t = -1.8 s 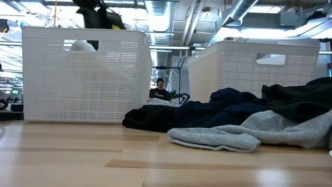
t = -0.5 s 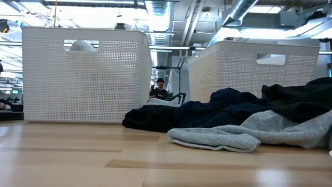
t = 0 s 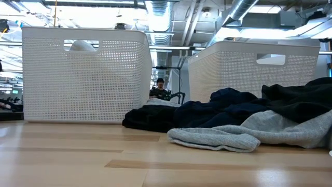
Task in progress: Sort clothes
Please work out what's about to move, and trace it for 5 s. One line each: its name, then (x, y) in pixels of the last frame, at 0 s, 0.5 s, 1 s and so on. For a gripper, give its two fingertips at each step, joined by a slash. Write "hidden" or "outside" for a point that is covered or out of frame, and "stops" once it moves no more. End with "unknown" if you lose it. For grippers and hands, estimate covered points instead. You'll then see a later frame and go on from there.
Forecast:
black shorts with logo: (303, 100) (303, 100) (303, 100) (303, 100) (304, 98) (304, 84) (296, 63) (289, 55) (279, 47) (271, 44) (266, 48)

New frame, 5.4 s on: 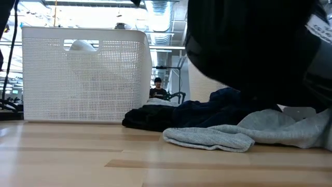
black shorts with logo: (261, 51) (240, 38) (226, 17) (214, 12) (205, 10) (194, 14) (179, 18) (163, 19) (149, 16) (137, 12) (134, 9)

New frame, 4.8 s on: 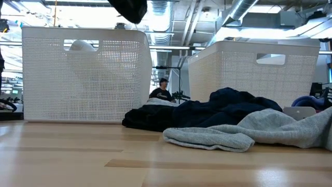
black shorts with logo: (130, 9) (139, 10) (155, 11) (185, 9) (207, 14) (225, 21) (235, 32) (239, 51) (243, 74) (245, 86) (245, 88)
robot's left gripper: outside outside outside outside outside outside outside outside outside outside (127, 25)/(92, 15)
robot's right gripper: outside outside outside outside outside outside (224, 3)/(224, 3) (227, 34)/(227, 34) (233, 62)/(233, 62) (242, 77)/(243, 77) (248, 80)/(249, 79)

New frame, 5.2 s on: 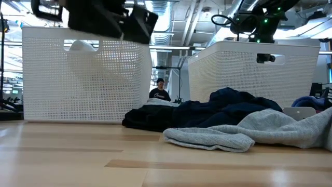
black garment with white tag: (155, 118) (155, 118) (155, 118) (155, 118) (153, 118) (150, 112) (149, 87) (150, 73) (152, 63) (157, 54) (165, 44)
navy blue garment: (223, 110) (223, 110) (223, 110) (223, 110) (223, 110) (220, 109) (214, 105) (212, 103) stops
robot's left gripper: (144, 41)/(118, 36) (164, 90)/(149, 98) (164, 117)/(154, 126) (162, 126)/(152, 133) (154, 132)/(153, 132) (145, 115)/(145, 115) (154, 50)/(154, 50) (158, 26)/(158, 26) (164, 2)/(164, 2) outside outside
robot's right gripper: (247, 80)/(248, 79) (245, 79)/(248, 79) (242, 79)/(248, 78) (233, 57)/(241, 58) (232, 34)/(239, 38) (231, 23)/(235, 30) (231, 13)/(230, 23) (222, 7)/(217, 18) (204, 11)/(202, 19) (189, 48)/(190, 50) (171, 42)/(177, 44)

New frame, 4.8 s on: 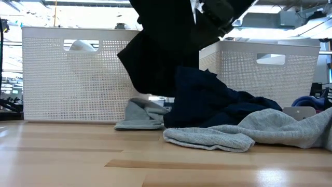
black garment with white tag: (161, 50) (170, 36) (166, 31) (165, 29) (174, 17) (179, 5) (180, 0) hidden (211, 4) (225, 15) (235, 34)
navy blue garment: (211, 102) (211, 102) (213, 107) stops
robot's left gripper: outside outside outside outside outside outside outside outside outside (129, 37)/(111, 36) (144, 53)/(128, 52)
robot's right gripper: (180, 52)/(185, 52) (164, 30)/(171, 34) (163, 23)/(165, 24) (163, 15)/(163, 15) outside outside outside outside outside outside (230, 18)/(230, 18)

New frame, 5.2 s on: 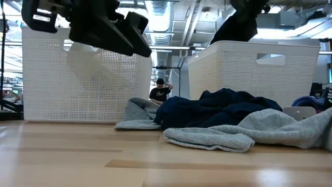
black garment with white tag: (235, 43) (237, 56) hidden hidden hidden hidden hidden hidden hidden hidden hidden
robot's left gripper: (146, 52)/(131, 52) (148, 65)/(135, 65) (151, 59)/(138, 59) (146, 65)/(132, 65) (143, 70)/(129, 70) (143, 70)/(129, 71) (144, 68)/(130, 68) (146, 65)/(132, 65) (146, 64)/(133, 65) (146, 64)/(133, 65) (149, 60)/(136, 60)
robot's right gripper: (230, 24)/(230, 24) (230, 39)/(230, 39) (225, 57)/(225, 57) (233, 71)/(233, 71) (232, 78)/(234, 78) (228, 67)/(234, 67) (232, 25)/(236, 29) (257, 14)/(254, 23) (305, 10)/(293, 23) outside/(328, 37) outside

